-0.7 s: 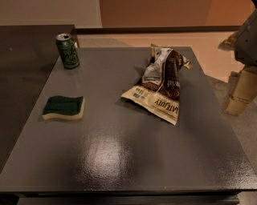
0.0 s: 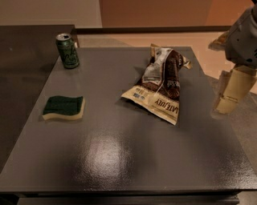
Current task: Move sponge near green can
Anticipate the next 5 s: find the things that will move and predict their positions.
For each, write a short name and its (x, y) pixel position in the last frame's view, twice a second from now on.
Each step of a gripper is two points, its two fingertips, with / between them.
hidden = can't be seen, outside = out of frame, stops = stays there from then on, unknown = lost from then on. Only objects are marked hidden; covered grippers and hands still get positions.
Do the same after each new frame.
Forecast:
green and yellow sponge: (64, 108) (64, 108) (64, 108) (64, 108) (64, 108) (64, 108) (64, 108) (64, 108) (64, 108) (65, 105) (70, 95)
robot gripper: (217, 115)/(210, 47) (185, 114)/(181, 47) (152, 112)/(152, 48) (125, 115)/(127, 56) (102, 120)/(107, 66) (84, 126)/(92, 75) (72, 132)/(80, 82) (66, 134)/(74, 86) (66, 128)/(71, 94) (68, 118)/(71, 99) (73, 106)/(76, 89)

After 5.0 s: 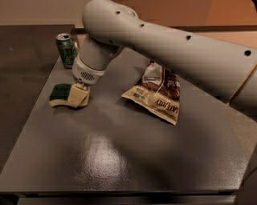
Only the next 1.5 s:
green and yellow sponge: (70, 95) (74, 79) (78, 73) (81, 72)
robot gripper: (73, 106)/(76, 89) (76, 90)/(80, 74) (79, 83)/(82, 68) (82, 81)/(84, 67)

